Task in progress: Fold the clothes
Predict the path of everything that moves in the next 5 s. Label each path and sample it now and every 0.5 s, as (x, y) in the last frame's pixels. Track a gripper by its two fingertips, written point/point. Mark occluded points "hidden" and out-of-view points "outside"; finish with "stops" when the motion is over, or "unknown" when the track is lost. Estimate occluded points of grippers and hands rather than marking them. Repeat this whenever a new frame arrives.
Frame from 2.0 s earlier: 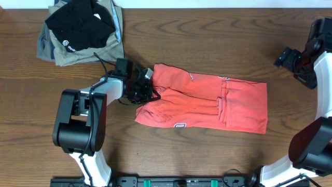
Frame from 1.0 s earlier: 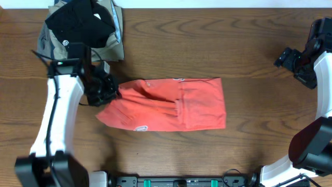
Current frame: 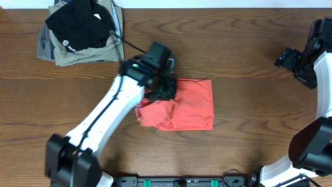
red t-shirt: (177, 104) (181, 104) (186, 104) (184, 104) (184, 104) (184, 104) (184, 104) (184, 105) (185, 105) (188, 104) (191, 102)
robot's left gripper: (171, 95)/(171, 95) (193, 100)/(193, 100) (194, 99)/(204, 100) (201, 104)/(211, 105) (161, 93)/(176, 91) (160, 101)/(177, 98) (170, 98)/(177, 96) (184, 90)/(185, 90) (194, 76)/(194, 76) (201, 71)/(201, 71) (208, 72)/(210, 72)

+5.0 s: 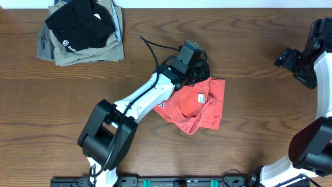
robot's left gripper: (208, 72)/(209, 72) (205, 80)/(221, 76) (194, 87)/(214, 86) (189, 100)/(208, 101) (196, 104)/(215, 107) (204, 109)/(205, 109) (207, 94)/(208, 95) (210, 100)/(210, 100) (221, 110)/(234, 115) (200, 87)/(214, 89) (210, 94)/(213, 94)

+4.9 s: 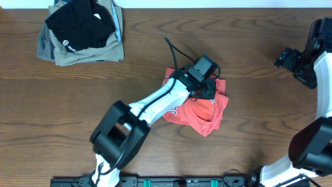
red t-shirt: (194, 100) (197, 101) (200, 102) stops
robot's left gripper: (207, 92)/(212, 92) (226, 105)/(230, 106) (231, 102)/(235, 103) (210, 96)/(214, 97) (216, 98)/(220, 98) (227, 103)/(231, 104) (239, 114)/(243, 116) (233, 120)/(237, 123) (211, 93)/(213, 93) (211, 96)/(212, 96) (221, 96)/(222, 96)

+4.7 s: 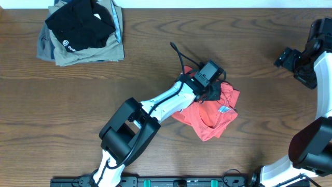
robot's left gripper: (215, 93)/(216, 93) (223, 96)/(224, 97) (235, 94)/(236, 94) (242, 100)/(243, 101) (230, 110)/(232, 110) (205, 109)/(211, 111) (196, 111)/(201, 113) (206, 130)/(206, 130) (220, 130)/(221, 130) (198, 127)/(210, 133) (195, 122)/(209, 129)

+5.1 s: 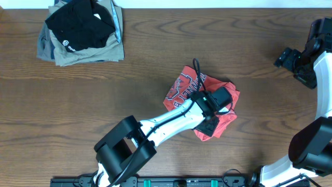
robot's left gripper: (196, 123)/(209, 131) (207, 133)/(207, 133) (215, 128)/(215, 128) (220, 136)/(225, 139) (215, 130)/(223, 135) (191, 94)/(199, 97) (201, 99)/(208, 103) (202, 99)/(209, 104) (209, 102)/(210, 102) (210, 100)/(212, 101) (207, 96)/(216, 102)

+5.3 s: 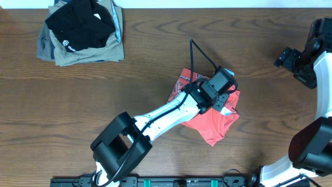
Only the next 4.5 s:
red t-shirt: (204, 105) (204, 105) (204, 105) (206, 104) (210, 104) (213, 103) (213, 103) (213, 104) (215, 107) (217, 111)
robot's left gripper: (215, 92)/(222, 96) (225, 96)/(229, 98) (232, 92)/(235, 94) (238, 89)/(242, 90) (241, 96)/(253, 104) (232, 102)/(251, 114) (205, 117)/(218, 124) (218, 135)/(229, 144) (230, 144)/(239, 151) (212, 126)/(226, 133)

